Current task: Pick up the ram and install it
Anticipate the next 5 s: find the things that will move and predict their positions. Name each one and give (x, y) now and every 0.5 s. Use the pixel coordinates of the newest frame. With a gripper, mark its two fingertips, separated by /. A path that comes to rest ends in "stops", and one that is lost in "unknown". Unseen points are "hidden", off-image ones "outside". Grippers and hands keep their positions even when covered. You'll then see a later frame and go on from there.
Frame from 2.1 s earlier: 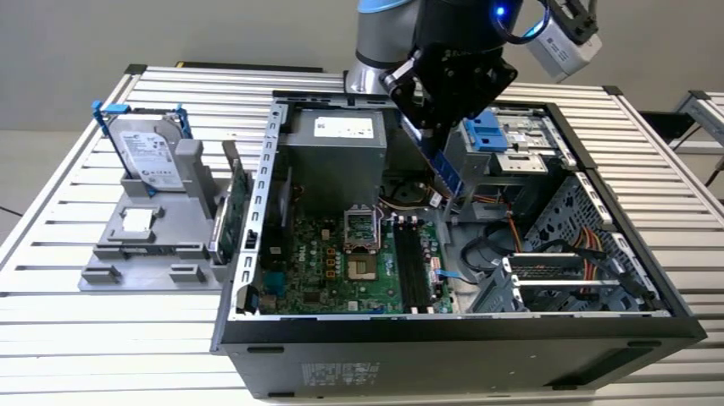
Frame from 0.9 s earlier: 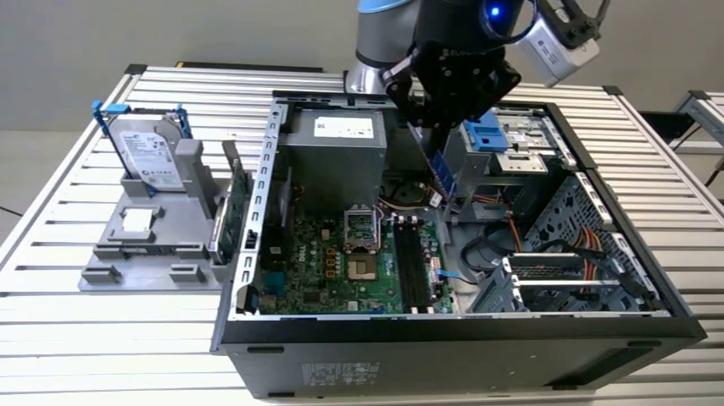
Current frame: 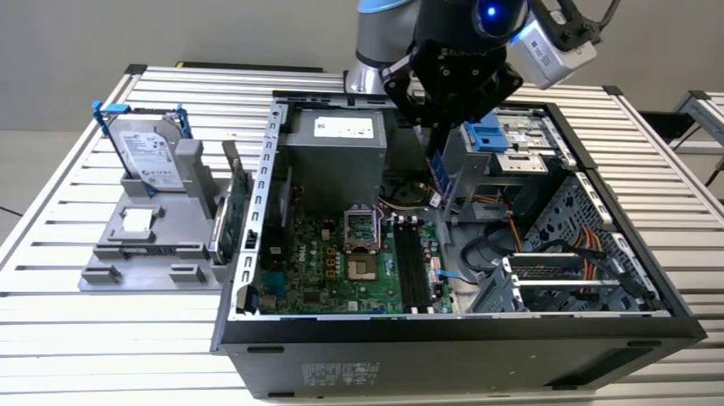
blue RAM stick: (431, 156) (431, 156) (431, 158) (431, 159) (433, 162) (436, 164) (438, 167) (440, 169) stops
gripper: (432, 151)/(432, 151) (432, 151)/(432, 151) (432, 151)/(432, 151) (432, 152)/(432, 152) (435, 154)/(435, 154) (438, 157)/(438, 157) (441, 159)/(441, 159) stops

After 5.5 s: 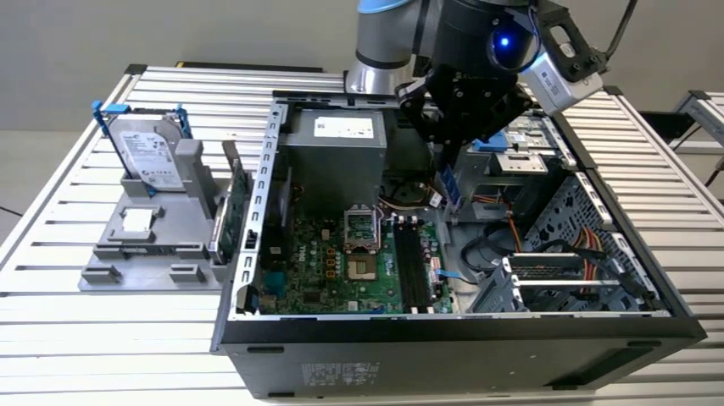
blue RAM stick: (443, 174) (444, 176) (444, 178) (443, 180) (442, 182) (442, 185) (441, 187) (440, 189) (439, 191) stops
gripper: (443, 165)/(443, 165) (443, 168)/(443, 168) (443, 171)/(443, 171) (443, 172)/(443, 172) (443, 174)/(443, 174) (442, 176)/(442, 176) (442, 178)/(442, 178) (441, 181)/(441, 181) (440, 183)/(440, 183) stops

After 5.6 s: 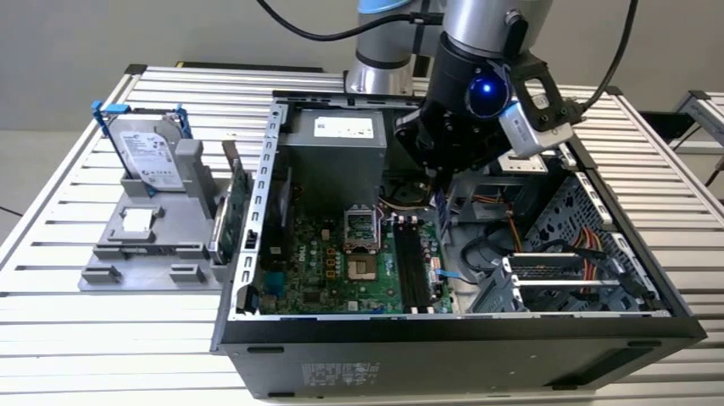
blue RAM stick: (437, 197) (436, 200) (436, 203) (436, 206) (437, 208) (437, 209) (437, 210) (437, 211) (437, 213) stops
gripper: (438, 189)/(438, 189) (437, 192)/(437, 192) (437, 195)/(437, 195) (437, 197)/(437, 197) (437, 200)/(437, 200) (437, 202)/(437, 202) (437, 203)/(437, 203) (437, 204)/(437, 204) (437, 206)/(437, 206) stops

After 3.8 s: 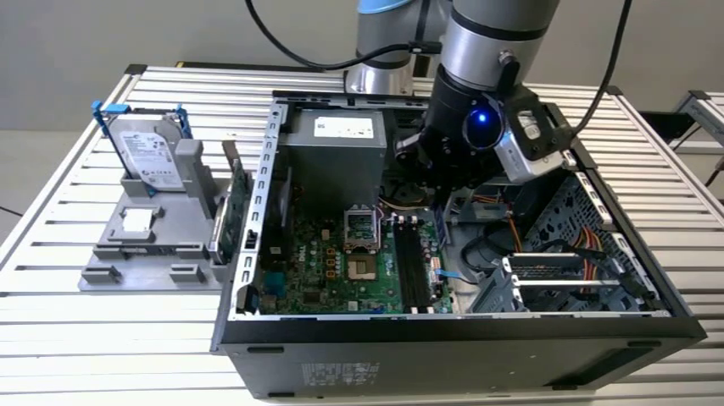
blue RAM stick: (437, 212) (437, 214) (436, 216) (436, 219) (436, 222) (435, 224) (435, 227) (435, 230) (435, 233) stops
gripper: (437, 205)/(437, 205) (437, 207)/(437, 207) (437, 209)/(437, 209) (437, 212)/(437, 212) (436, 215)/(436, 215) (436, 217)/(436, 217) (436, 220)/(436, 220) (435, 223)/(435, 223) (435, 226)/(435, 226) stops

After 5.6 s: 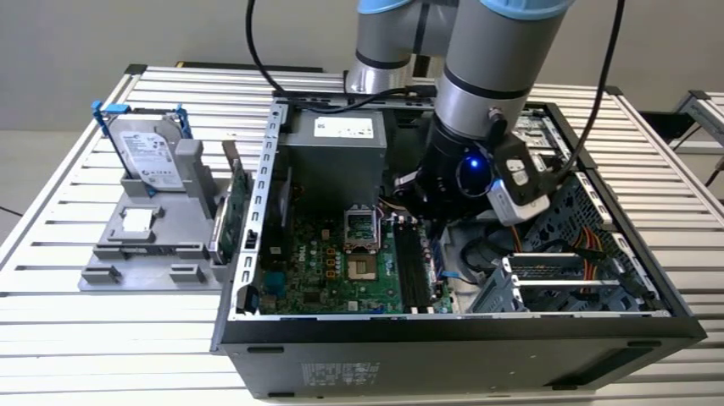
blue RAM stick: (433, 241) (432, 243) (430, 244) (429, 246) (429, 247) (428, 248) (428, 250) (428, 253) (428, 256) stops
gripper: (433, 234)/(433, 234) (433, 236)/(433, 236) (432, 238)/(432, 238) (431, 240)/(431, 240) (431, 241)/(431, 241) (431, 242)/(431, 242) (430, 244)/(430, 244) (429, 247)/(429, 247) (429, 249)/(429, 249) stops

